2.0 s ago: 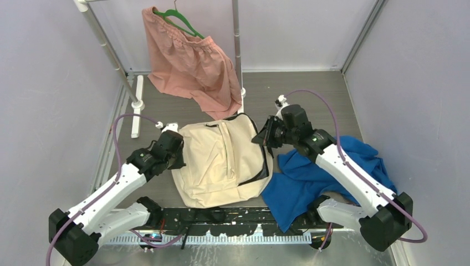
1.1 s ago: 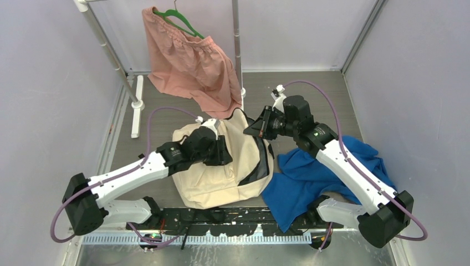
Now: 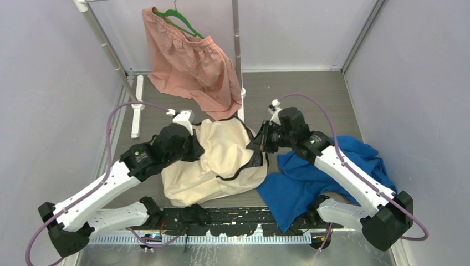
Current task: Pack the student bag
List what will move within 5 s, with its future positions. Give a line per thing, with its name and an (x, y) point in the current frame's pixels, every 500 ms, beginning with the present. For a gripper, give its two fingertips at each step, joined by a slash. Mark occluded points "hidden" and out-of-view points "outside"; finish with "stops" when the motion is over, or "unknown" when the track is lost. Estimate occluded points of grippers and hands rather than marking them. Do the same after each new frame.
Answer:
cream backpack: (215, 162) (203, 164) (195, 165) (194, 167) (191, 171) (199, 164) (207, 159) (210, 157) (210, 157) (207, 157) (204, 157)
robot's left gripper: (203, 149)/(203, 149) (184, 144)/(184, 144) (184, 135)/(185, 135) (175, 137)/(187, 139) (170, 155)/(181, 154) (192, 155)/(200, 154) (205, 133)/(215, 133) (208, 142)/(220, 146) (220, 152)/(232, 160) (233, 152)/(242, 159) (227, 144)/(227, 144)
robot's right gripper: (247, 148)/(247, 148) (222, 174)/(231, 171) (248, 139)/(260, 142) (239, 149)/(247, 151) (234, 173)/(234, 173) (237, 183)/(237, 183) (235, 178)/(244, 174) (256, 153)/(265, 153) (256, 154)/(263, 155) (256, 156)/(263, 157) (252, 157)/(256, 159)

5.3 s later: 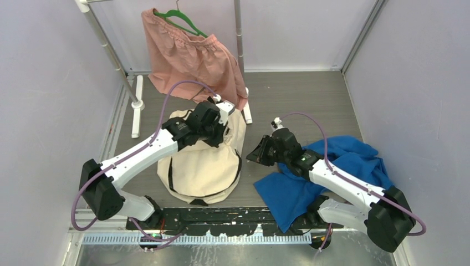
robot's left gripper: (222, 140)/(223, 141) (212, 139)/(225, 148) (216, 160)/(230, 166) (224, 169)/(239, 174) (227, 169)/(229, 169) (218, 166)/(223, 166) (221, 177)/(235, 183) (222, 173)/(223, 173) (219, 170)/(219, 170) (219, 170)/(220, 171) (216, 160)/(233, 165)
robot's right gripper: (247, 157)/(248, 157) (234, 163)/(235, 163) (241, 158)/(242, 158) (261, 151)/(263, 152) (251, 151)/(254, 152) (235, 161)/(238, 161) (241, 161)/(244, 162) (237, 161)/(240, 162) (234, 162)/(239, 164) (240, 162)/(240, 162) (244, 162)/(244, 162)

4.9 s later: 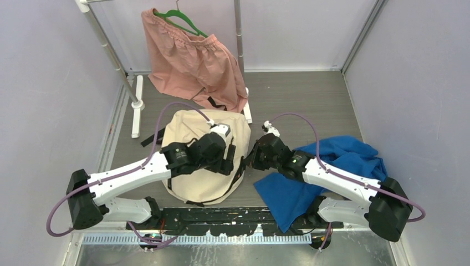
cream backpack: (205, 157) (204, 157) (204, 157) (204, 157) (205, 152) (213, 151) (220, 152) (221, 150) stops
robot's left gripper: (216, 161)/(232, 167) (232, 153)/(245, 156) (241, 150)/(247, 151) (243, 148)/(244, 148) (240, 134)/(241, 134) (246, 120)/(247, 120) (253, 120)/(268, 120) (253, 134)/(267, 134) (258, 137)/(267, 137) (260, 136)/(260, 136) (260, 133)/(260, 133)
robot's right gripper: (244, 162)/(245, 162) (243, 164)/(244, 164) (244, 165)/(244, 165) (244, 165)/(244, 165) (234, 183)/(234, 183) (257, 170)/(257, 170) (273, 161)/(273, 161) (274, 158)/(274, 158) (273, 158)/(273, 158) (272, 158)/(272, 158) (266, 167)/(266, 167)

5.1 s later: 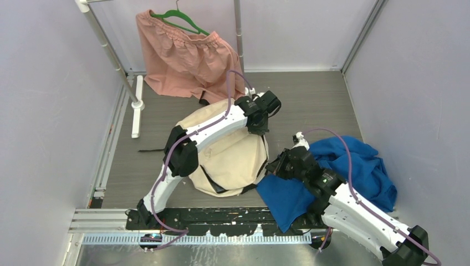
robot's left gripper: (260, 133)/(260, 133) (255, 134)/(273, 135) (255, 136)/(271, 138) (261, 140)/(261, 140) (260, 134)/(261, 134) (251, 124)/(264, 124) (227, 140)/(240, 141) (195, 169)/(209, 167) (204, 172)/(213, 169) (199, 158)/(199, 158) (190, 148)/(191, 148)
robot's right gripper: (267, 168)/(267, 168) (270, 173)/(270, 173) (271, 170)/(271, 170) (271, 170)/(271, 170) (254, 173)/(254, 173) (262, 173)/(273, 174) (275, 149)/(287, 153) (253, 144)/(263, 145) (251, 145)/(261, 145) (248, 148)/(258, 148) (258, 148)/(265, 149)

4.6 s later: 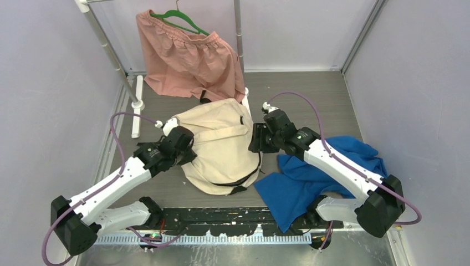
robot's left gripper: (193, 154)/(194, 154) (187, 149)/(193, 147) (214, 159)/(225, 159) (244, 183)/(255, 186) (244, 182)/(255, 184) (248, 178)/(261, 180) (247, 178)/(261, 181) (250, 173)/(256, 174) (246, 174)/(247, 174) stops
robot's right gripper: (250, 147)/(261, 147) (257, 150)/(264, 151) (254, 153)/(261, 155) (250, 154)/(256, 157) (252, 153)/(259, 156) (258, 148)/(268, 153) (262, 147)/(273, 153) (264, 148)/(275, 154) (263, 149)/(274, 155) (252, 153)/(261, 162) (251, 159)/(251, 160)

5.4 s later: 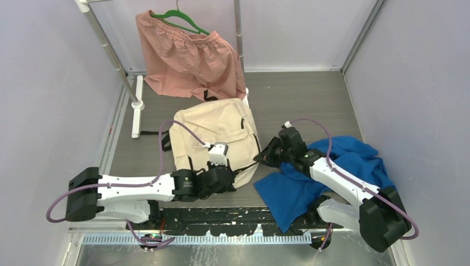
cream backpack: (214, 144) (223, 146) (233, 148) (234, 148) (234, 148) (234, 147) (234, 147) (236, 147) (238, 148) (240, 149) (241, 150)
robot's left gripper: (234, 174)/(235, 174) (219, 183)/(219, 183) (211, 188)/(212, 188) (243, 190)/(250, 192) (245, 198)/(257, 202) (253, 194)/(261, 197) (253, 191)/(257, 192) (247, 188)/(247, 189) (226, 186)/(226, 186) (200, 181)/(201, 181) (236, 179)/(252, 185)
robot's right gripper: (256, 158)/(257, 159) (264, 152)/(265, 152) (276, 135)/(284, 143) (278, 154)/(286, 160) (264, 164)/(273, 170) (267, 165)/(268, 166) (267, 165)/(268, 165) (271, 164)/(272, 164) (277, 160)/(278, 161) (281, 150)/(291, 156) (283, 153)/(295, 162)

